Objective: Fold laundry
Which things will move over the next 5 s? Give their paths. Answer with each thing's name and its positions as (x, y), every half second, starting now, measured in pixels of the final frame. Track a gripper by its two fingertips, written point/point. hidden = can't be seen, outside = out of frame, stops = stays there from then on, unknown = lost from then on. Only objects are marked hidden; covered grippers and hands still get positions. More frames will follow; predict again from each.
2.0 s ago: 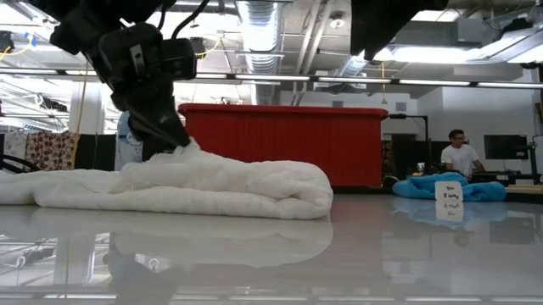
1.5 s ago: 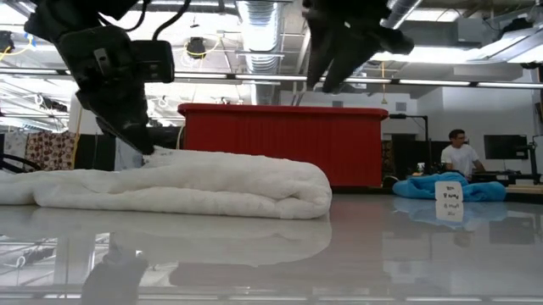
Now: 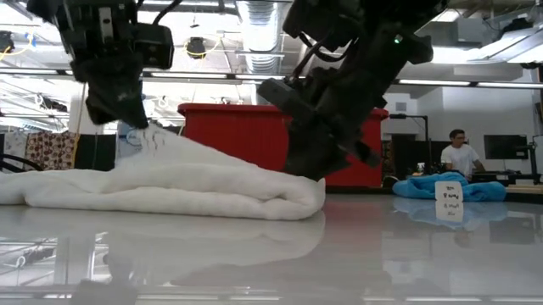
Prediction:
white towel: (156, 185) (156, 187) (149, 187) (147, 188) (145, 188) (143, 188) (142, 188) (151, 188) (202, 188) (247, 178) (291, 168)
robot's left gripper: (146, 127)/(146, 127) (154, 84)/(154, 84) (223, 99)/(223, 99) (198, 180)/(198, 180) (194, 183)/(194, 183) (194, 183)/(194, 183) (198, 183)/(198, 183) (209, 123)/(209, 123) (189, 92)/(189, 92) (178, 134)/(178, 134) (138, 169)/(138, 169)
robot's right gripper: (282, 191)/(291, 194) (281, 191)/(290, 194) (271, 184)/(280, 188) (277, 149)/(289, 158) (278, 172)/(324, 199) (262, 178)/(307, 207) (263, 205)/(288, 222) (281, 215)/(287, 218) (365, 187)/(371, 189) (425, 114)/(431, 116) (409, 89)/(415, 92)

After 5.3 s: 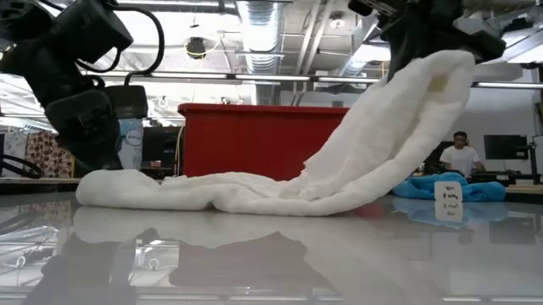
white towel: (318, 163) (313, 163) (307, 164) (332, 164) (402, 164) (424, 161) (410, 160) (374, 163) (345, 163) (320, 162) (311, 171)
robot's left gripper: (128, 189)/(128, 189) (147, 204)/(147, 204) (190, 204)/(190, 204) (166, 154)/(166, 154) (218, 127)/(218, 127) (218, 125)/(218, 125) (219, 125)/(219, 125) (213, 165)/(213, 165) (240, 204)/(240, 204) (246, 201)/(246, 201) (246, 201)/(246, 201)
robot's right gripper: (392, 88)/(397, 91) (353, 79)/(358, 82) (333, 95)/(338, 98) (392, 101)/(397, 102) (464, 92)/(469, 92) (459, 76)/(463, 77) (403, 103)/(408, 103) (348, 121)/(352, 122) (325, 117)/(329, 119) (292, 116)/(298, 119) (252, 103)/(270, 117)

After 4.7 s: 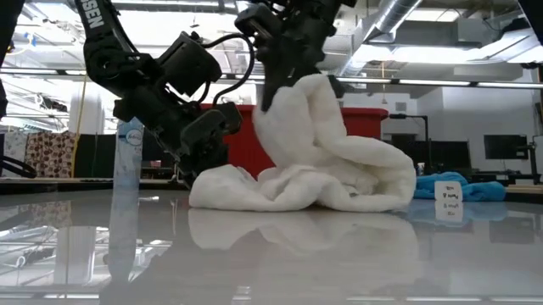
white towel: (311, 161) (311, 178) (309, 178) (309, 178) (309, 178) (312, 179) (322, 180) (305, 167) (233, 169) (151, 173) (115, 172)
robot's left gripper: (246, 201)/(246, 201) (240, 202)/(240, 202) (233, 166)/(233, 166) (236, 128)/(236, 128) (238, 138)/(246, 117) (259, 175)/(276, 154) (266, 168)/(272, 161) (280, 98)/(280, 97) (203, 127)/(203, 127) (148, 129)/(148, 129) (118, 139)/(118, 139)
robot's right gripper: (264, 110)/(276, 118) (249, 99)/(269, 116) (248, 89)/(271, 104) (279, 100)/(303, 110) (367, 73)/(389, 79) (385, 70)/(408, 74) (397, 78)/(423, 81) (394, 78)/(421, 81) (331, 73)/(356, 84) (279, 91)/(300, 101) (217, 85)/(231, 98)

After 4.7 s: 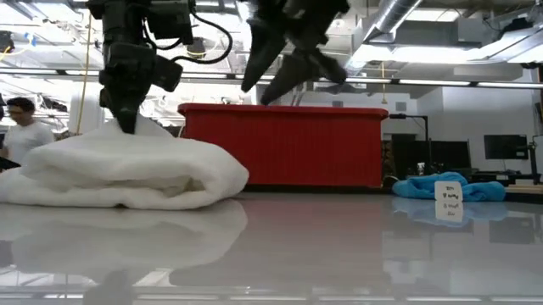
white towel: (119, 173) (112, 171) (109, 171) (109, 172) (109, 176) (109, 176) (114, 178) (118, 179) (118, 179) (121, 178) (157, 177)
robot's left gripper: (130, 136)/(130, 136) (116, 139)/(116, 139) (117, 140)/(117, 140) (123, 135)/(123, 135) (145, 87)/(146, 87) (119, 131)/(119, 131) (96, 190)/(96, 190) (97, 195)/(97, 195) (99, 195)/(99, 195) (103, 195)/(103, 195) (124, 162)/(124, 162)
robot's right gripper: (243, 90)/(262, 103) (218, 98)/(230, 109) (181, 133)/(183, 134) (169, 184)/(170, 185) (174, 188)/(175, 189) (177, 190)/(178, 191) (197, 158)/(200, 160) (206, 151)/(239, 168) (177, 164)/(215, 191) (191, 191)/(207, 201) (240, 217)/(252, 221)

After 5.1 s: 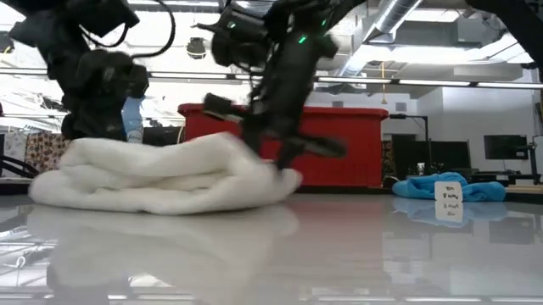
white towel: (165, 176) (272, 185) (378, 193) (365, 186) (327, 188) stops
robot's left gripper: (127, 153)/(127, 153) (139, 138)/(139, 138) (158, 119)/(158, 119) (184, 87)/(184, 85) (227, 61)/(227, 61) (243, 119)/(243, 119) (222, 162)/(222, 162) (217, 214)/(217, 214) (218, 127)/(218, 127) (268, 72)/(268, 72) (284, 171)/(284, 171)
robot's right gripper: (266, 222)/(280, 224) (489, 186)/(503, 178) outside (388, 189)/(421, 178) (342, 78)/(375, 85) (317, 138)/(318, 139) (321, 217)/(323, 217) (334, 230)/(336, 230) (327, 135)/(332, 136) (349, 123)/(350, 124) (380, 181)/(381, 181)

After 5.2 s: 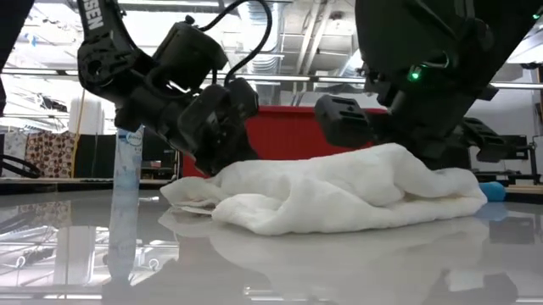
blue towel: (449, 187) (449, 187) (449, 187) (449, 187) (449, 187) (446, 184) (417, 169) (389, 154) (367, 142) (345, 140) (316, 147)
robot's left gripper: (273, 205)/(273, 205) (279, 188)/(279, 188) (284, 160)/(284, 149) (288, 110)/(279, 78) (286, 95)/(278, 64) (285, 106)/(280, 76) (278, 107)/(274, 77) (266, 120)/(266, 92) (262, 120)/(261, 93) stops
robot's right gripper: (379, 199)/(380, 199) (386, 106)/(396, 108) (379, 108)/(401, 102) (376, 170)/(396, 162) (407, 196)/(421, 182) (434, 208)/(444, 194) (423, 195)/(425, 194) (385, 139)/(388, 139) (366, 102)/(368, 103) (332, 119)/(335, 119) (282, 144)/(285, 144)

